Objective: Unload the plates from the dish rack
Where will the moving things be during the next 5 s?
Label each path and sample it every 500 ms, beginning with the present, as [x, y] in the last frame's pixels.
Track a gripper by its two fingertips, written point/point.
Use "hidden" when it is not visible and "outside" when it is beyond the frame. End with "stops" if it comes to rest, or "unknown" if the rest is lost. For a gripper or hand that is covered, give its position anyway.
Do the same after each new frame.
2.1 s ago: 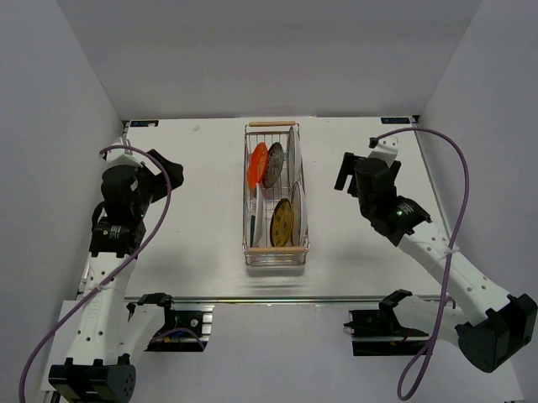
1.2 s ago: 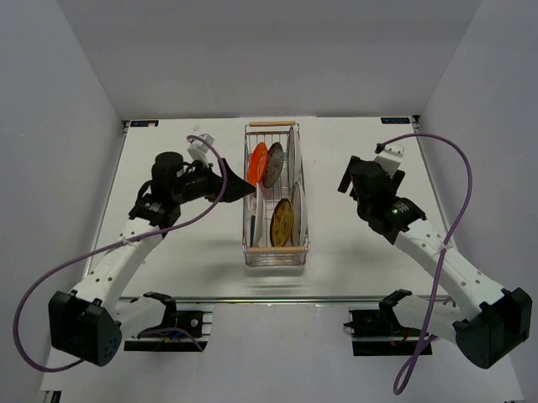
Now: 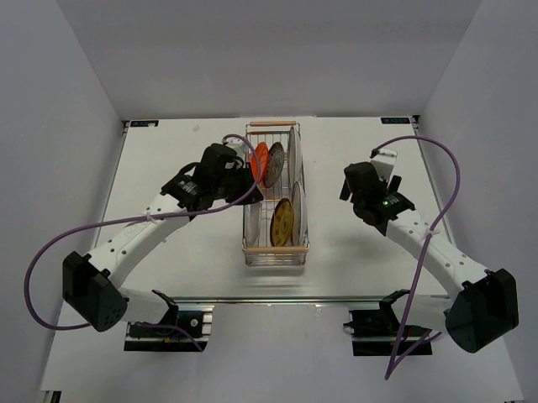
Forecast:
white plate with green rim: [254, 215] [258, 195] [237, 168] [196, 188] [173, 204] [175, 206] stops
robot's left gripper: [259, 197]/[263, 197] [266, 180]/[267, 180] [239, 143]/[241, 142] [208, 181]/[209, 181] [193, 190]/[194, 190] [193, 196]/[197, 195] [194, 199]/[212, 195] [183, 187]/[208, 175] [171, 198]/[197, 184] stops
robot's right gripper: [353, 189]/[380, 197] [353, 191]/[381, 199] [355, 191]/[383, 199] [355, 194]/[382, 200] [354, 190]/[381, 196] [354, 185]/[383, 191] [333, 173]/[362, 175] [282, 177]/[310, 168] [256, 196]/[282, 183] [270, 206]/[292, 196] [277, 207]/[294, 201]

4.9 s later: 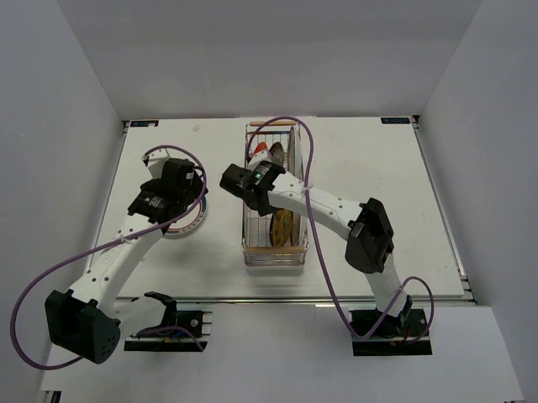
yellow patterned plate: [282, 222] [282, 222] [282, 222] [282, 222] [283, 219] [276, 196] [299, 179] [354, 166] [356, 196] [353, 201] [352, 203]
robot's left gripper: [171, 201]/[197, 186] [171, 201]/[197, 186] [171, 201]/[197, 186] [170, 200]/[196, 186] [170, 200]/[195, 186] [169, 200]/[195, 185] [168, 200]/[194, 185] [172, 192]/[198, 178] [178, 193]/[204, 180] [185, 190]/[211, 179] [222, 174]/[246, 169]
robot's right gripper: [276, 207]/[294, 200] [285, 209]/[295, 206] [289, 204]/[290, 203] [291, 203]/[293, 203] [293, 200]/[293, 200] [286, 175]/[286, 175] [297, 146]/[297, 146] [385, 150]/[385, 150] [380, 200]/[380, 200] [376, 203]/[377, 204] [377, 208]/[380, 211]

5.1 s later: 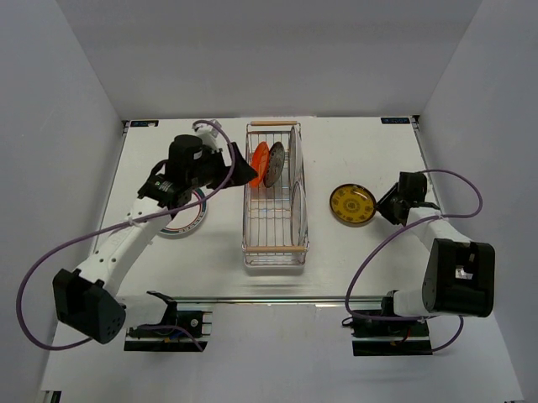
white plate with red pattern: [298, 214] [298, 214] [299, 214] [297, 213] [287, 207] [288, 189] [294, 169] [223, 172] [173, 179] [175, 195] [174, 202]
wire dish rack: [275, 195] [275, 195] [275, 195] [273, 194] [265, 191] stops
robot's left gripper: [234, 176]/[257, 174] [285, 184]/[307, 189] [300, 199]/[313, 200] [301, 200]/[306, 200] [290, 189]/[292, 189] [294, 180]/[296, 180] [303, 158]/[304, 158] [230, 123]/[232, 123] [188, 173]/[190, 173] [191, 183]/[195, 183] [187, 193]/[202, 191]
robot's right gripper: [377, 207]/[384, 213] [377, 203]/[396, 219] [381, 204]/[400, 221] [382, 202]/[401, 220] [382, 203]/[401, 220] [381, 204]/[400, 222] [380, 207]/[399, 224] [379, 208]/[399, 225] [377, 211]/[396, 228] stops

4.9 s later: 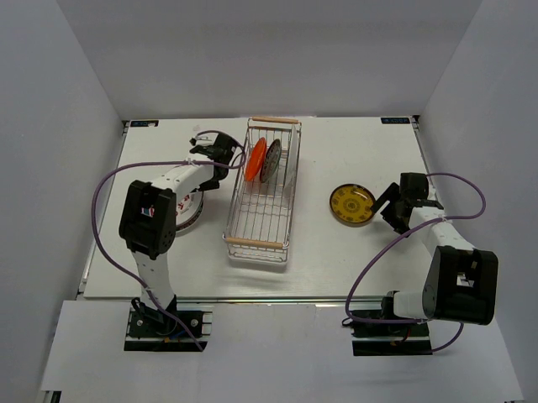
wire dish rack: [264, 191] [264, 191] [264, 191] [267, 191] [277, 193] stops
robot's left gripper: [188, 190]/[201, 189] [184, 197]/[207, 193] [184, 205]/[209, 197] [199, 232]/[225, 226] [215, 241]/[241, 237] [207, 231]/[234, 225] [196, 186]/[225, 179] [197, 179]/[226, 173] [199, 183]/[228, 177] stops
robot's right gripper: [375, 212]/[395, 228] [375, 212]/[395, 228] [375, 213]/[394, 229] [374, 211]/[394, 227] [372, 211]/[392, 227] [373, 207]/[394, 222] [340, 164]/[365, 172] [294, 160]/[322, 160] [264, 158]/[292, 154] [251, 156]/[274, 154] [265, 154]/[277, 155]

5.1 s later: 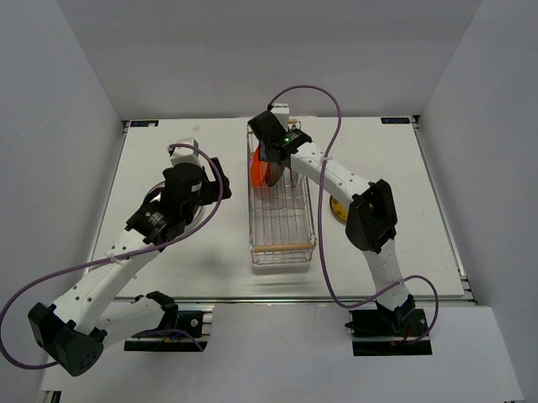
yellow patterned plate: [352, 204] [352, 204] [352, 204] [352, 204] [352, 202] [353, 197] [351, 192] hidden hidden hidden hidden
orange plate: [261, 164] [261, 164] [262, 149] [294, 129] [357, 148] [358, 193] [351, 193] stops
robot's left gripper: [198, 185]/[227, 180] [197, 185]/[226, 179] [198, 185]/[226, 179] [199, 186]/[228, 180] [204, 186]/[233, 182] [210, 184]/[239, 181] [217, 185]/[244, 183] [212, 188]/[240, 186] [201, 196]/[230, 192] [197, 206]/[225, 200] [198, 206]/[226, 201]
robot's right gripper: [266, 154]/[276, 155] [270, 155]/[272, 155] [275, 143]/[276, 143] [299, 111]/[299, 111] [393, 160]/[393, 160] [378, 193]/[378, 193] [363, 204]/[376, 214] [357, 190]/[375, 204] [319, 116]/[347, 117] [251, 145]/[277, 137] [263, 145]/[288, 140]

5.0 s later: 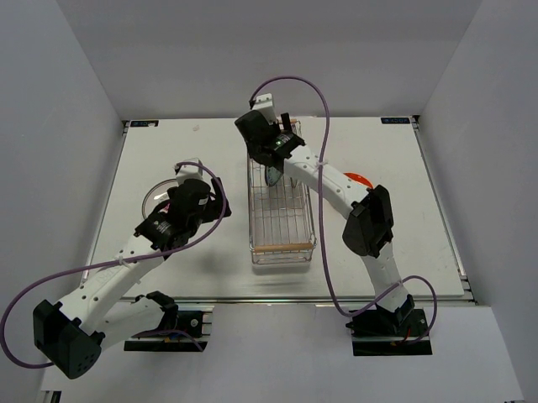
blue-green patterned plate: [276, 163] [276, 163] [275, 163] [274, 162] [274, 152] [282, 137] [356, 149] [358, 183] [356, 187] [354, 190] [355, 192]
robot's left gripper: [198, 206]/[226, 201] [198, 208]/[226, 202] [196, 209]/[224, 204] [196, 209]/[224, 204] [196, 209]/[224, 204] [197, 209]/[225, 203] [202, 201]/[230, 196] [206, 200]/[234, 196] [206, 202]/[233, 197] [206, 203]/[234, 199] [212, 187]/[240, 183]
robot's right gripper: [263, 145]/[288, 140] [268, 151]/[288, 148] [276, 151]/[283, 151] [279, 153]/[281, 153] [279, 142]/[281, 142] [288, 125]/[290, 125] [367, 141]/[369, 142] [367, 182]/[368, 183] [366, 182]/[371, 186] [355, 182]/[372, 196] [357, 183]/[377, 194]

